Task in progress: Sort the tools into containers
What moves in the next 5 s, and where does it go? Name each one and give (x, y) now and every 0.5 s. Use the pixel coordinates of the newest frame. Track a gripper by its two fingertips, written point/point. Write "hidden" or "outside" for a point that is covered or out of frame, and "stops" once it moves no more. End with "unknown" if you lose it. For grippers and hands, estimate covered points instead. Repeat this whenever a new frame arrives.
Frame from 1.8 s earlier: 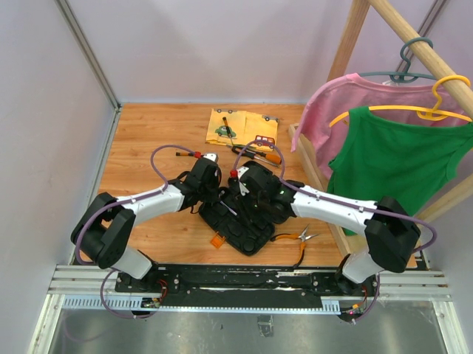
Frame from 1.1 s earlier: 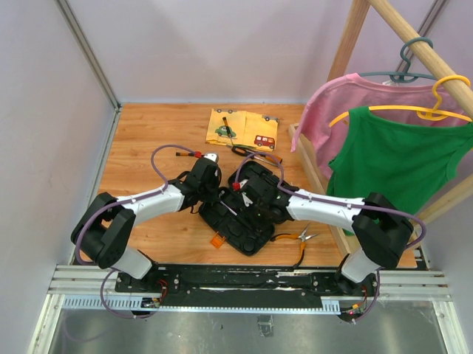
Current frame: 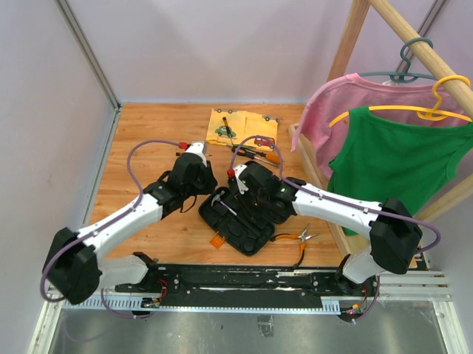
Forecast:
small claw hammer: (234, 214) (234, 214) (235, 214) (236, 213) (234, 212) (231, 212) (231, 212) (231, 212) (232, 212) (232, 212) (224, 208)
robot's left gripper: (212, 182)/(216, 182) (182, 180)/(193, 180) (176, 184)/(188, 184) stops
robot's right gripper: (244, 214)/(250, 209) (244, 206)/(253, 198) (246, 204)/(251, 199) (247, 203)/(251, 200) (245, 205)/(249, 202) (242, 198)/(251, 192) (244, 205)/(255, 197) (245, 209)/(257, 198) (243, 209)/(256, 194) (245, 208)/(255, 196) (237, 207)/(251, 199)

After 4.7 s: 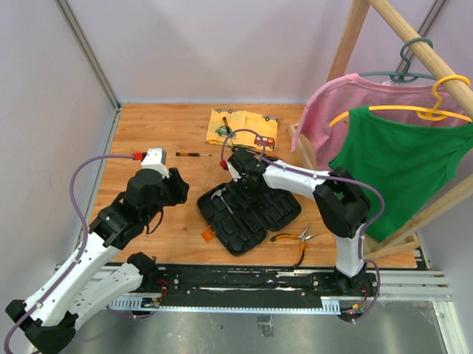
black plastic tool case: (248, 209) (237, 206) stops
small claw hammer: (231, 212) (219, 206) stops
robot's left gripper: (175, 185)/(188, 184) (174, 185)/(188, 184) (174, 185)/(187, 184) (174, 185)/(187, 184) (178, 181)/(192, 181) (181, 182)/(195, 182) (183, 183)/(197, 183) (183, 182)/(197, 183) (183, 182)/(197, 183) (183, 183)/(198, 183) (187, 183)/(201, 184)
robot's right gripper: (243, 207)/(255, 197) (231, 204)/(245, 198) (220, 192)/(238, 184) (249, 199)/(271, 189) (280, 213)/(306, 216) (299, 224)/(324, 238) (298, 225)/(318, 241) (298, 227)/(311, 238) (301, 228)/(306, 232) (301, 226)/(304, 229) (298, 216)/(302, 217)

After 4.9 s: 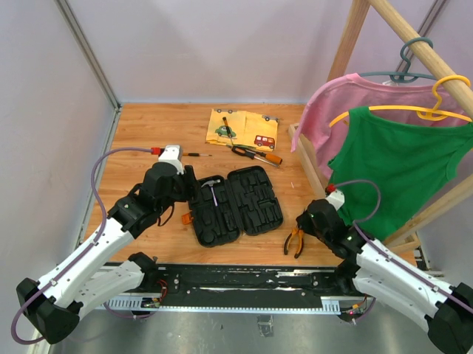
orange-handled pliers: (296, 236) (288, 230) (272, 225) (251, 221) (232, 217) (221, 213) (212, 210) (209, 207) (206, 204) stops
robot's left gripper: (185, 183)/(200, 184) (195, 189)/(209, 190) (185, 189)/(200, 188) (171, 180)/(189, 179) (168, 182)/(186, 180) stops
robot's right gripper: (299, 218)/(303, 219) (287, 213)/(291, 213) (267, 208)/(270, 207) (243, 204)/(246, 203) (220, 198)/(224, 197) (212, 199)/(215, 198) (204, 198)/(208, 198) (201, 195)/(204, 195) (200, 193)/(203, 193) (198, 192)/(202, 192) (198, 191)/(206, 191)

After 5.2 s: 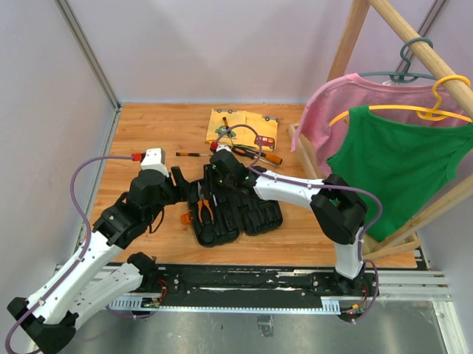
black plastic tool case: (235, 205) (235, 205) (235, 205) (236, 205) (243, 207) (252, 212) (256, 214) stops
orange-handled pliers: (204, 206) (204, 206) (204, 206) (205, 206) (212, 209) (222, 213) (225, 215) stops
small claw hammer: (217, 204) (217, 204) (217, 204) (217, 204) (224, 206) (233, 211) (237, 213) stops
robot's left gripper: (170, 184)/(188, 182) (181, 194)/(198, 191) (181, 200)/(199, 194) (176, 203)/(195, 197) (180, 202)/(198, 197) (189, 202)/(207, 198) (197, 202)/(218, 198) (200, 202)/(221, 198) (205, 201)/(221, 197) (207, 201)/(218, 199) (202, 199)/(219, 195)
robot's right gripper: (202, 191)/(210, 189) (215, 204)/(223, 201) (223, 198)/(233, 194) (227, 201)/(235, 197) (238, 202)/(243, 199) (251, 212)/(259, 207) (246, 212)/(256, 207) stops

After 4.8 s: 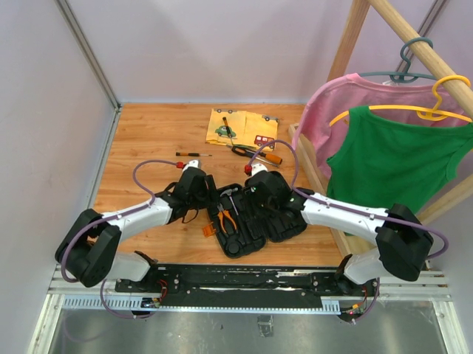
robot's left gripper: (205, 201)/(220, 198) (202, 195)/(214, 193) (197, 197)/(207, 195) (177, 190)/(189, 186) (169, 186)/(183, 181) (160, 184)/(176, 179) (160, 184)/(175, 179) (159, 184)/(175, 178) (160, 185)/(178, 179) (181, 195)/(199, 191) (190, 209)/(207, 205)
robot's right gripper: (246, 211)/(257, 206) (239, 212)/(251, 206) (220, 220)/(231, 213) (221, 218)/(230, 212) (221, 218)/(230, 213) (220, 218)/(228, 214) (222, 219)/(228, 215) (222, 220)/(228, 215) (221, 220)/(230, 213) (249, 217)/(260, 211) (248, 229)/(258, 223)

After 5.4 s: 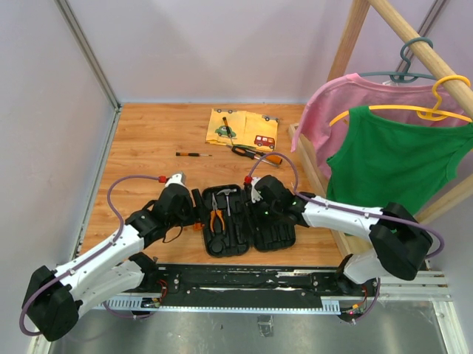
robot's left gripper: (192, 215)/(209, 211) (203, 220)/(212, 219) (211, 224)/(216, 224) (210, 224)/(214, 224) (211, 223)/(213, 223) (211, 223)/(213, 223) (212, 223)/(214, 223) (215, 225)/(217, 225) (210, 218)/(211, 218) (204, 218)/(206, 218) (201, 218)/(202, 218)
robot's right gripper: (243, 230)/(252, 225) (243, 220)/(248, 217) (228, 221)/(232, 220) (222, 222)/(225, 222) (223, 223)/(225, 223) (224, 224)/(226, 223) (224, 224)/(225, 224) (222, 224)/(223, 224) (223, 225)/(224, 224) (223, 225)/(223, 225) (219, 223)/(223, 221)

